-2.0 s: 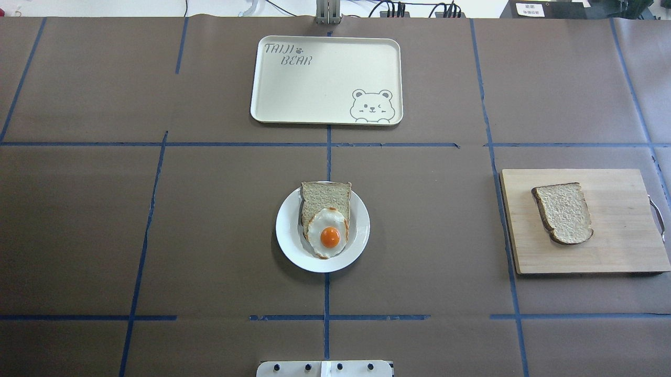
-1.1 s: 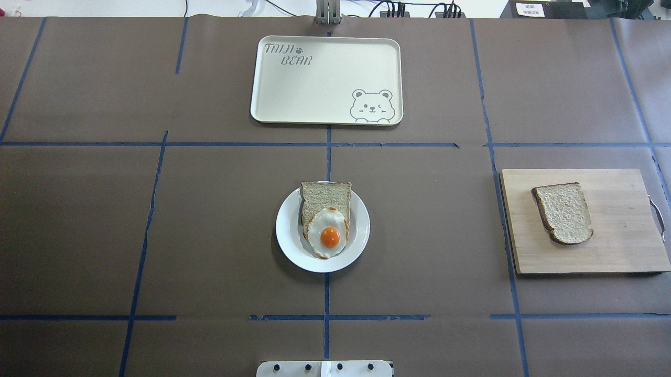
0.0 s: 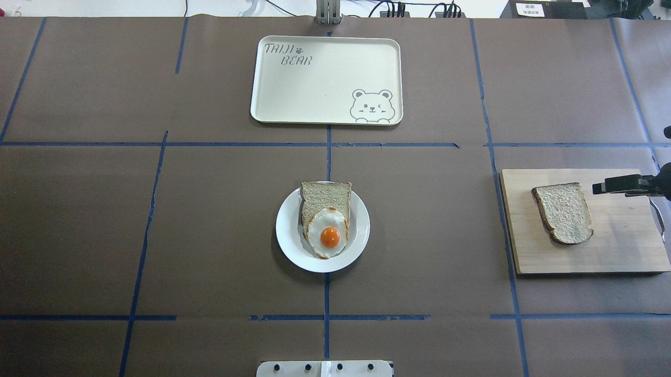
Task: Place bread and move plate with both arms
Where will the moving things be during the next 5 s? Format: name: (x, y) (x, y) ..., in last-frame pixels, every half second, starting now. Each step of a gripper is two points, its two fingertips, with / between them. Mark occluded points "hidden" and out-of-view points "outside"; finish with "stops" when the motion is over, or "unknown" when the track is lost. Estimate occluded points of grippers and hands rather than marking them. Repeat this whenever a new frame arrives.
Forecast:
loose bread slice: (563, 214) (563, 214) (563, 214) (563, 214) (563, 214) (562, 214) (559, 214) (555, 215) (550, 209) (488, 200) (404, 191)
robot's right gripper: (595, 190)/(625, 192) (569, 194)/(597, 195) (567, 197)/(593, 198) (569, 199)/(588, 199) (570, 199)/(585, 199) (569, 199)/(583, 200) (570, 200)/(581, 200) (574, 201)/(574, 201) (571, 195)/(572, 195) (537, 159)/(538, 159) (432, 145)/(433, 145)

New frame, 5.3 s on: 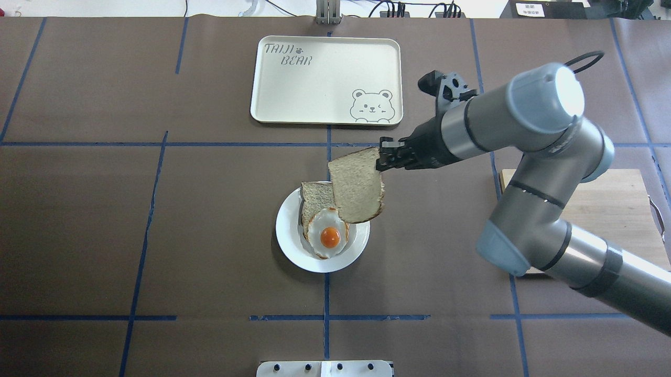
loose bread slice: (356, 185) (327, 204) (319, 215) (321, 220) stops
robot's left gripper: outside outside outside outside outside outside outside outside (33, 162)/(59, 166) (143, 188)/(171, 183) (216, 215)/(240, 201)
robot's right gripper: (378, 166)/(379, 166) (346, 187)/(346, 187) (340, 198)/(341, 198) (344, 204)/(344, 204) (358, 187)/(379, 192) (424, 143)/(464, 147) (576, 138)/(617, 127) outside outside stops

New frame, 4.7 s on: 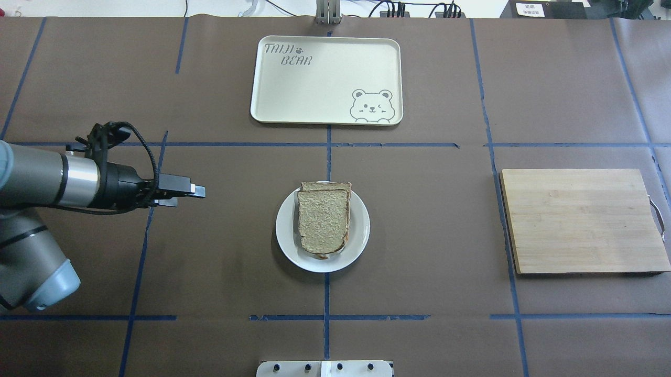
loose bread slice: (323, 221) (323, 221) (323, 221) (323, 221) (324, 220) (326, 216) (327, 205) (329, 195) (327, 152) (323, 85) (318, 65)
white round plate: (323, 227) (323, 227) (323, 227) (323, 227) (324, 226) (326, 221) (327, 212) (329, 203) (328, 160) (325, 92) (319, 72)
bread slice with fried egg: (326, 219) (326, 219) (326, 219) (326, 219) (327, 217) (328, 213) (329, 203) (330, 193) (327, 150) (323, 83) (317, 63)
robot's left gripper: (176, 200)/(203, 191) (243, 227)/(266, 212) (270, 242)/(291, 228) (283, 242)/(297, 232) (287, 240)/(293, 235) (291, 239)/(296, 235) (294, 238)/(296, 237) (297, 229)/(298, 228) (302, 180)/(303, 179) (306, 111)/(306, 110) (300, 89)/(301, 87)

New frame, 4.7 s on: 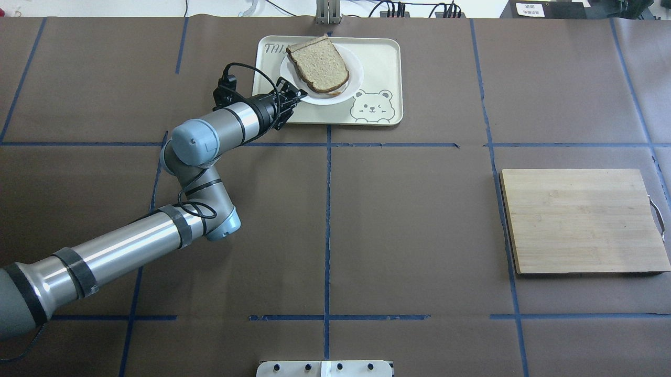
robot's left gripper: (302, 94)/(303, 92) (300, 89)/(301, 86) (288, 103)/(298, 76) (237, 107)/(255, 79) (141, 108)/(173, 99) (12, 114)/(49, 127) outside outside outside outside outside

